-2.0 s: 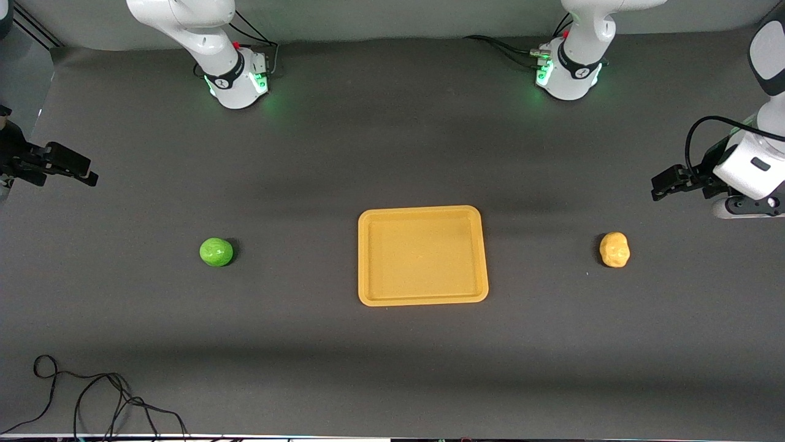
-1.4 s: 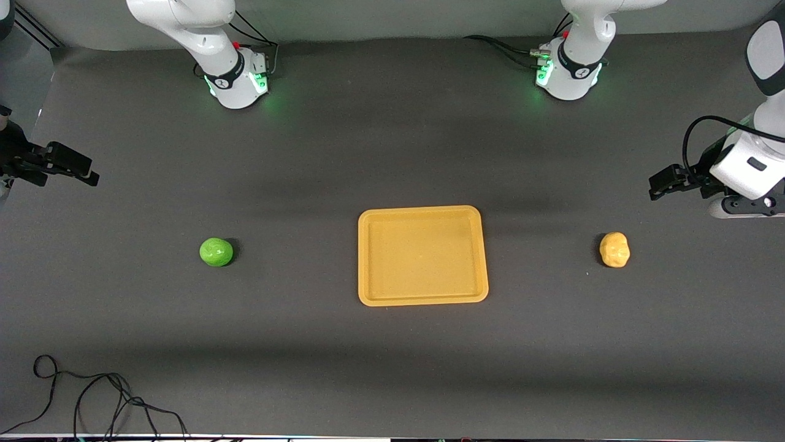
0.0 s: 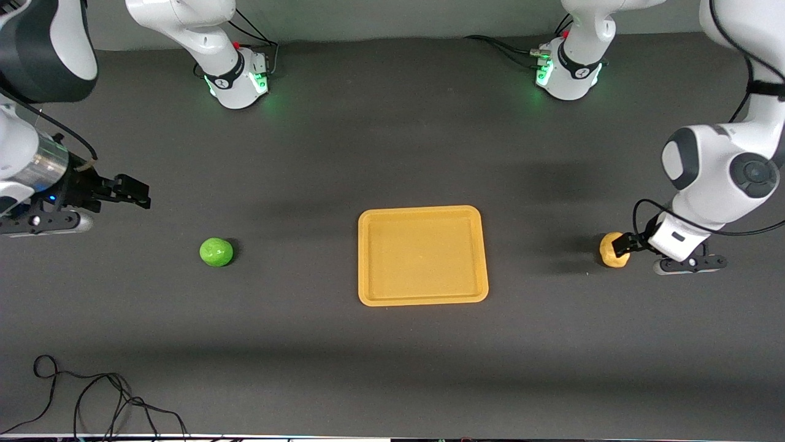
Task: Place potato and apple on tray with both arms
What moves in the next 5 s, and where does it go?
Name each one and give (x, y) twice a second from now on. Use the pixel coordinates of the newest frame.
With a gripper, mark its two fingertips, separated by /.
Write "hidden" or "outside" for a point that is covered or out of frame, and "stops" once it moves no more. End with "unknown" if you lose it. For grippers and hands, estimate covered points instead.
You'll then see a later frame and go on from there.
green apple: (216, 252) (216, 252) (216, 252) (216, 252) (216, 252) (216, 252) (215, 252) (213, 252) (211, 255) (231, 256) (279, 254)
yellow potato: (614, 249) (615, 249) (617, 251) (623, 250) (621, 231) (566, 212) (510, 204) hidden hidden hidden hidden
robot's left gripper: (619, 254)/(655, 251) (606, 257)/(639, 254) (606, 255)/(629, 252) (613, 257)/(635, 254) (611, 236)/(637, 231) (551, 218)/(577, 211) (489, 213)/(514, 208) (459, 234)/(482, 227) (455, 245)/(476, 239) (451, 248)/(478, 240) (449, 250)/(481, 242)
robot's right gripper: (101, 208)/(147, 204) (135, 229)/(175, 226) (147, 229)/(186, 227) (167, 238)/(202, 236) (180, 251)/(214, 249) (184, 253)/(215, 253) (191, 251)/(222, 252) (199, 251)/(228, 252) (196, 255)/(222, 256) (223, 257)/(251, 258) (271, 253)/(300, 256)

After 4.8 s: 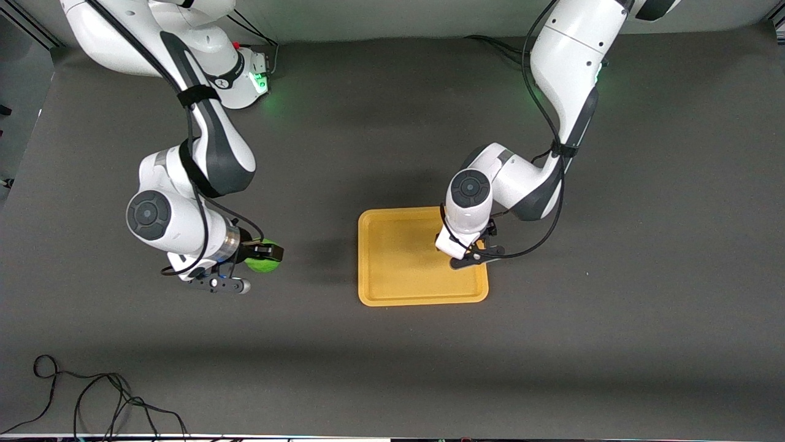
green apple: (261, 255) (314, 250) (367, 245) (419, 240) (416, 243) (412, 247) stops
robot's left gripper: (449, 248)/(480, 240) (464, 262)/(499, 252) (555, 249)/(598, 241) (646, 214)/(695, 210) (669, 208)/(719, 207) (682, 199)/(734, 200) (684, 201)/(736, 202) (686, 201)/(739, 202) (686, 200)/(739, 201) (688, 201)/(741, 202) (691, 197)/(745, 197)
robot's right gripper: (250, 255)/(278, 257) (322, 252)/(351, 254) (379, 257)/(408, 257) (404, 239)/(431, 238) (392, 248)/(419, 248) (395, 249)/(421, 249) (394, 249)/(421, 249) (391, 252)/(422, 252) (384, 255)/(419, 256) (303, 252)/(342, 254) (189, 234)/(228, 235)

